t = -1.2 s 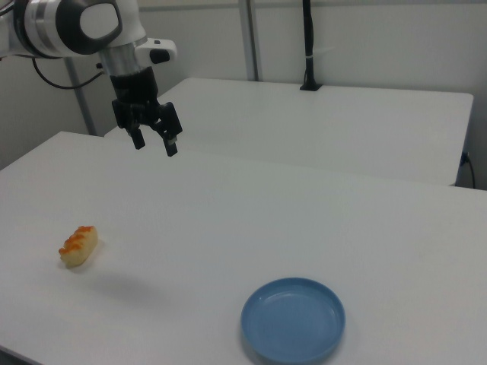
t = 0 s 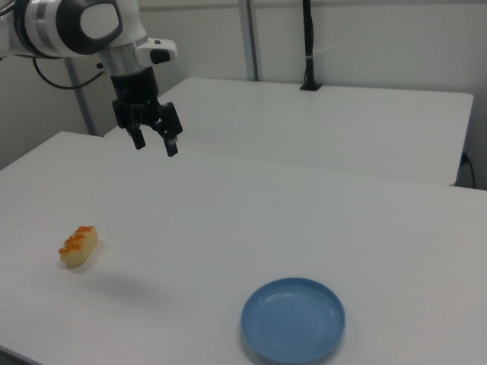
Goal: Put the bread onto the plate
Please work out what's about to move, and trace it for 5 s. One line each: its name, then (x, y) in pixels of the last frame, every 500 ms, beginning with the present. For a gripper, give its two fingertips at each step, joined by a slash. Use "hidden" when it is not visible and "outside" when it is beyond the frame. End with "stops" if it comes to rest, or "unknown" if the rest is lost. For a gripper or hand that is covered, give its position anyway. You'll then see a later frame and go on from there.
toasted bread loaf: (78, 246) (78, 246) (78, 246) (78, 246) (78, 246) (78, 245) (122, 248) (181, 251) (237, 260) (279, 294) (293, 306)
gripper: (173, 155)/(143, 149) (171, 158)/(141, 152) (146, 184)/(116, 180) (98, 220)/(68, 219) (78, 243)/(50, 243) (91, 249)/(68, 249) (106, 236)/(96, 235) (167, 227)/(156, 226) (258, 272)/(243, 269) (308, 312)/(290, 308) (321, 301)/(281, 293)

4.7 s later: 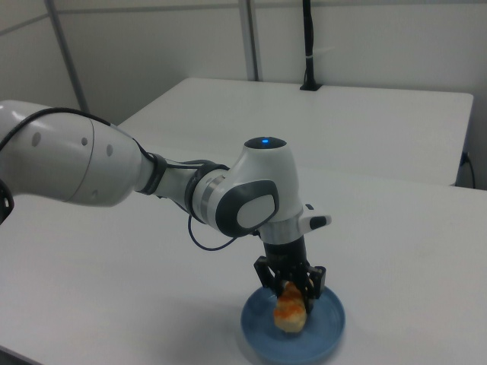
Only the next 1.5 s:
gripper: (310, 312)/(288, 307) (312, 282)/(272, 273) (237, 185)/(204, 181) (175, 152)/(146, 148)

